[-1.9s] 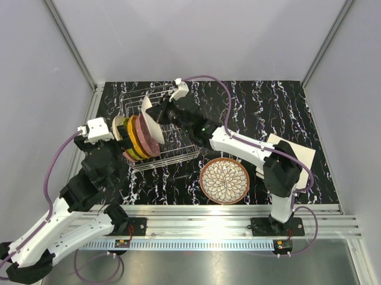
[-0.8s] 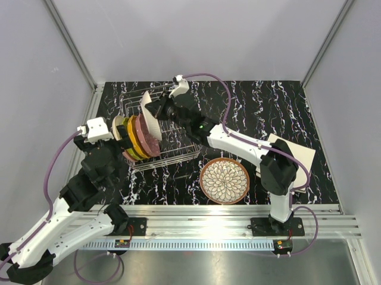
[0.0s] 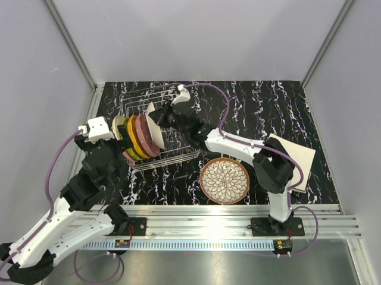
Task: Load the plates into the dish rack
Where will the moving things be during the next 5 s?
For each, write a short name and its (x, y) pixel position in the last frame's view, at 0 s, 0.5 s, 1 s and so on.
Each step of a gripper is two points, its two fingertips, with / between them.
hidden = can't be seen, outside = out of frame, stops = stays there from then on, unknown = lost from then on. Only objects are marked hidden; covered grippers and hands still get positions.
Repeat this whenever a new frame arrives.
robot's right gripper: (150, 114)/(151, 114) (144, 111)/(146, 112) (146, 119)/(149, 119) (139, 120)/(149, 121) (137, 121)/(149, 120) (138, 121)/(155, 121) (160, 124)/(178, 124) (192, 171)/(211, 162) (202, 201)/(217, 191) (207, 199)/(215, 193) (215, 190)/(215, 190)

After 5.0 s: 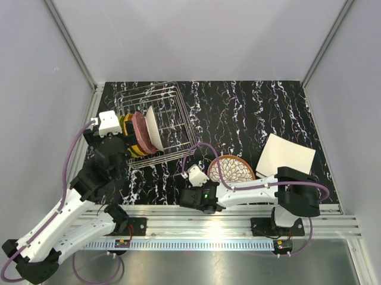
flower-patterned plate with brown rim: (231, 178) (214, 184) (204, 171) (199, 131) (188, 120) (178, 112) (173, 112) (170, 116) (169, 124) (164, 126) (162, 127)
robot's right gripper: (215, 190)/(215, 190) (201, 187)/(201, 187) (202, 173)/(202, 173) (202, 129)/(202, 129) (191, 110)/(191, 110) (185, 106)/(185, 106) (180, 105)/(180, 105) (176, 108)/(176, 108) (172, 115)/(172, 115) (162, 118)/(164, 119) (157, 117)/(162, 118)

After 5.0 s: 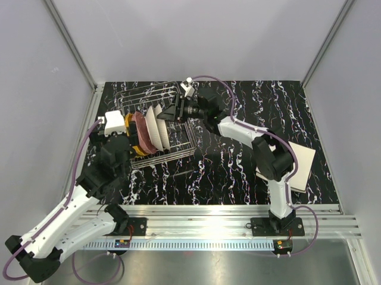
square white plate: (286, 162) (286, 162) (286, 162) (286, 162) (286, 162) (286, 162) (286, 161) (280, 161) (274, 162) stops
robot's left gripper: (101, 133)/(127, 127) (100, 133)/(126, 127) (103, 132)/(129, 128) (107, 132)/(133, 128) (109, 132)/(134, 128) stops
robot's right gripper: (157, 117)/(163, 119) (168, 117)/(179, 117) (223, 135)/(244, 138) (251, 155)/(270, 159) (253, 154)/(269, 158) (257, 155)/(266, 156) (262, 155)/(264, 155) (255, 155)/(257, 155) (249, 155)/(251, 155) (244, 154)/(254, 154) (248, 156)/(260, 156)

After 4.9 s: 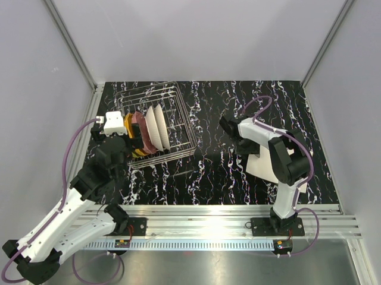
square white plate: (274, 162) (276, 162) (275, 160) (273, 159) (270, 157) (267, 155) (263, 153) (247, 145) (225, 124) (201, 102) (178, 113)
robot's left gripper: (110, 132)/(136, 129) (110, 132)/(136, 129) (110, 132)/(136, 129) (110, 132)/(136, 129) (110, 132)/(136, 129) (113, 132)/(138, 129) (119, 131)/(144, 130) (120, 131)/(144, 130) (118, 131)/(143, 130) stops
robot's right gripper: (247, 156)/(260, 156) (255, 158)/(262, 157) (253, 149)/(259, 149) (260, 142)/(260, 142) (266, 137)/(266, 137) (269, 139)/(269, 139) (271, 139)/(271, 139) (253, 131)/(253, 131) (230, 112)/(230, 112) (206, 84)/(206, 84) (178, 93)/(178, 93)

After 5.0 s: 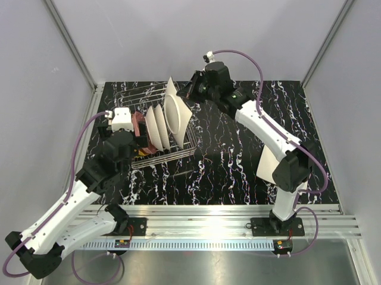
square white plate: (177, 113) (177, 118) (174, 120) (170, 121) stops
square white plate: (285, 165) (285, 165) (285, 165) (285, 165) (285, 165) (285, 165) (285, 165) (285, 165) (288, 167) (267, 163) (251, 161)
robot's right gripper: (178, 93)/(178, 93) (178, 101)/(178, 101) (168, 107)/(168, 107) (157, 107)/(168, 108) (179, 105)/(198, 106) (245, 137)/(266, 144) (257, 160)/(275, 164) (254, 162)/(270, 165) (266, 164)/(266, 164) (248, 159)/(249, 159) (222, 158)/(222, 158)

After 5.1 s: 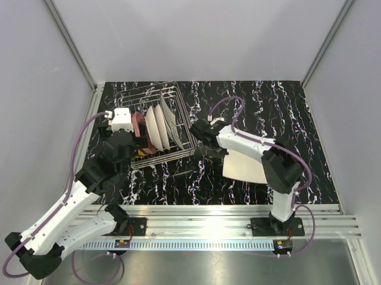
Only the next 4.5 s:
robot's left gripper: (116, 131)/(141, 130) (140, 141)/(162, 141) (190, 175)/(208, 180) (210, 185)/(227, 185) (220, 180)/(232, 176) (226, 178)/(234, 175) (226, 177)/(231, 175) (229, 173)/(232, 172) (228, 168)/(230, 167) (227, 167)/(229, 166)
robot's right gripper: (222, 156)/(222, 156) (217, 151)/(230, 152) (239, 143)/(255, 148) (246, 146)/(262, 151) (249, 148)/(265, 153) (251, 148)/(266, 153) (250, 148)/(265, 153) (249, 149)/(264, 153) (240, 144)/(260, 150) (228, 145)/(247, 149)

